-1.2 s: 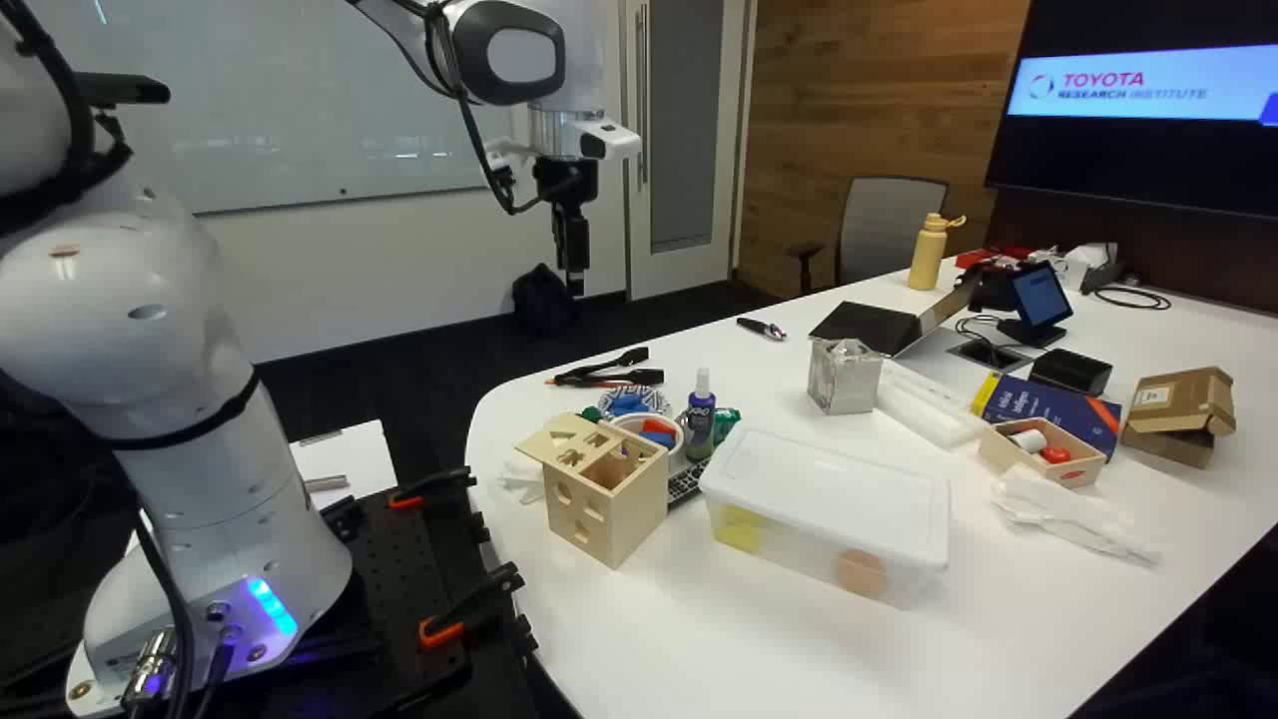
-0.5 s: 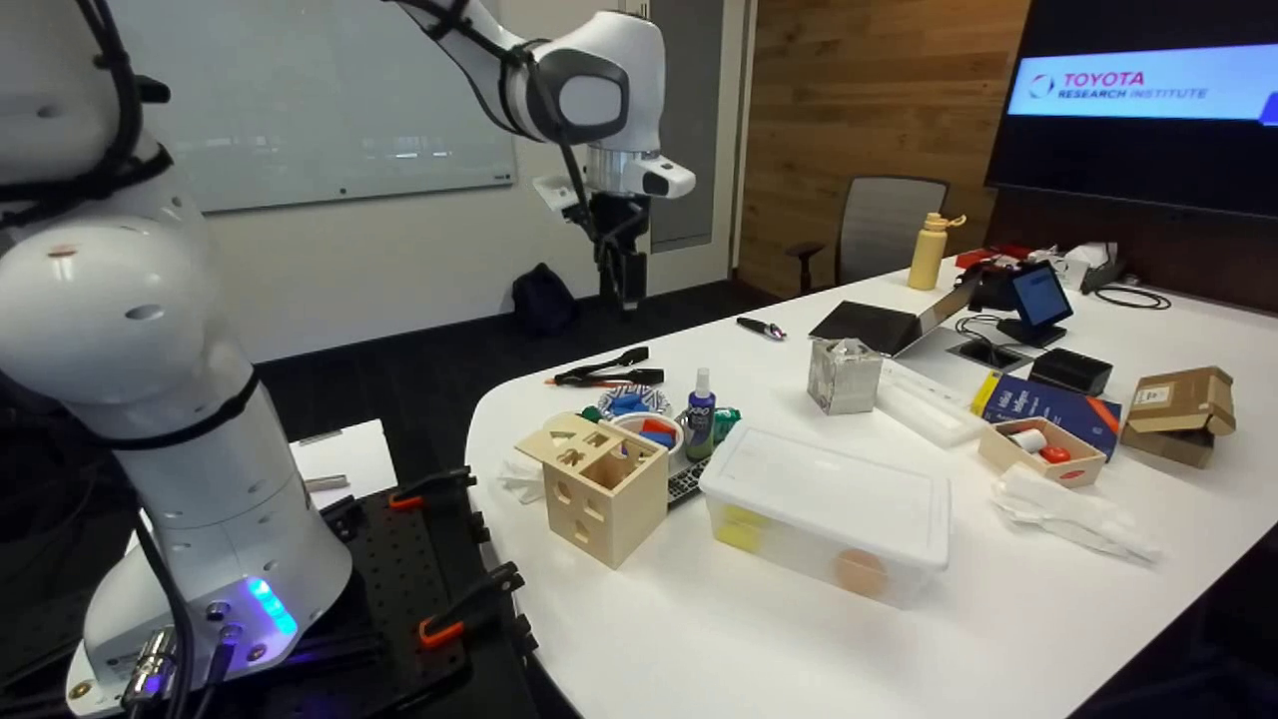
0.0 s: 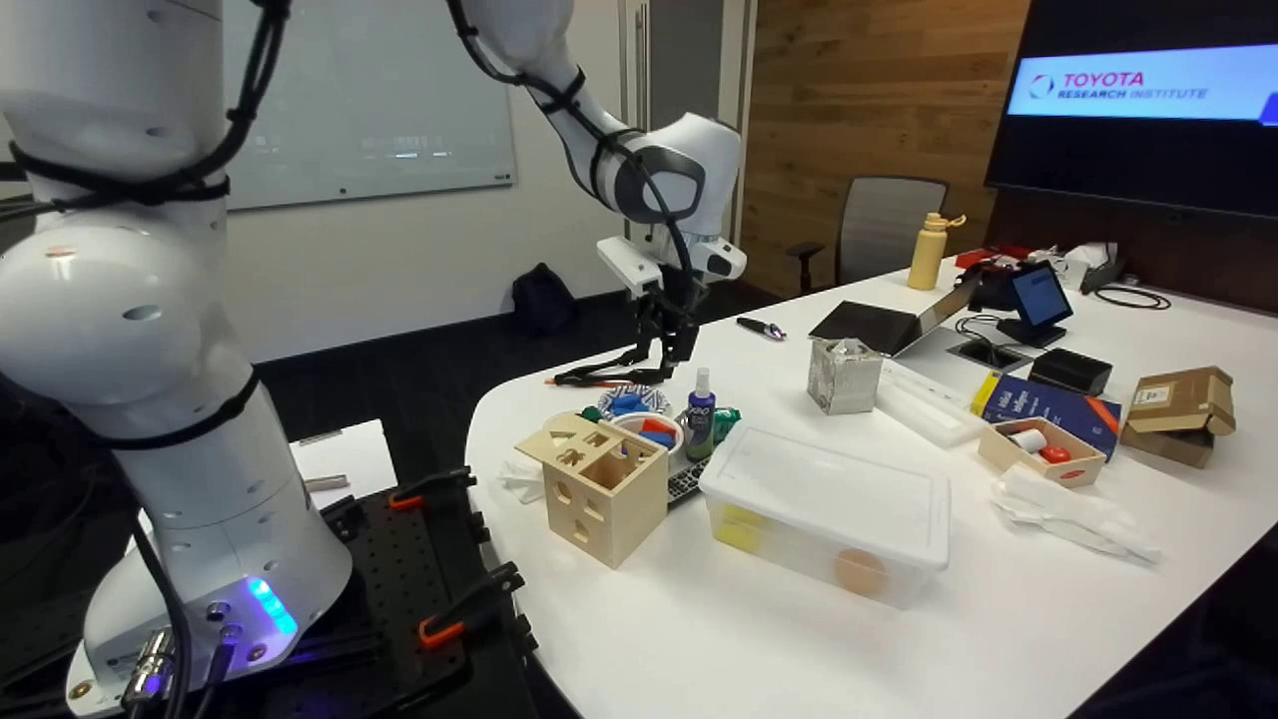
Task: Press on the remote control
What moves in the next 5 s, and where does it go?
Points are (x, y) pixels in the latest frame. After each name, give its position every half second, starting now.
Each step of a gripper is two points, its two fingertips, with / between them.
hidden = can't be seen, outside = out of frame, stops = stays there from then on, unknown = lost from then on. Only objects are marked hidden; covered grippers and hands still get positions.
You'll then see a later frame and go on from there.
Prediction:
gripper: (665, 377)/(644, 352) (666, 407)/(660, 399) (677, 434)/(677, 434) (687, 457)/(687, 457) (689, 461)/(689, 461) (691, 471)/(690, 471) (693, 474)/(693, 474) (694, 473)/(694, 472) (701, 459)/(701, 459) (707, 390)/(707, 390) (703, 356)/(695, 347)

